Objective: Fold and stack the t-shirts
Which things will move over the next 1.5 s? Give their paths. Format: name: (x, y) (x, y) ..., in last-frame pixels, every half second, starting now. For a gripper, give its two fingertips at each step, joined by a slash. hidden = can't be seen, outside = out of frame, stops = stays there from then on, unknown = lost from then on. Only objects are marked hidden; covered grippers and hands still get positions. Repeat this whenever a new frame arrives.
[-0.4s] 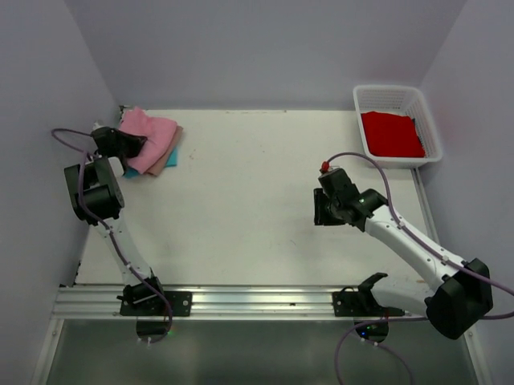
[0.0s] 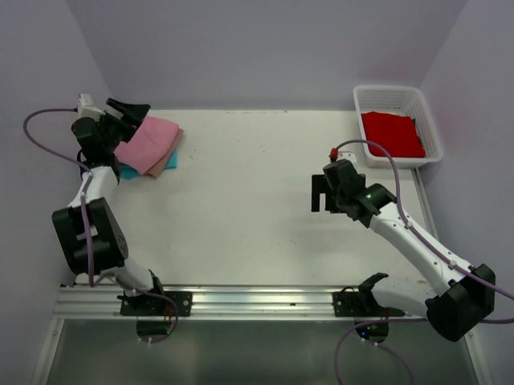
robot's left gripper: (139, 121)/(149, 106) (202, 163)/(223, 166) (202, 169)/(225, 178) (214, 172)/(234, 181)
robot's right gripper: (317, 203)/(347, 202) (325, 181)/(355, 182) (329, 173)/(360, 173) (324, 158)/(355, 158)

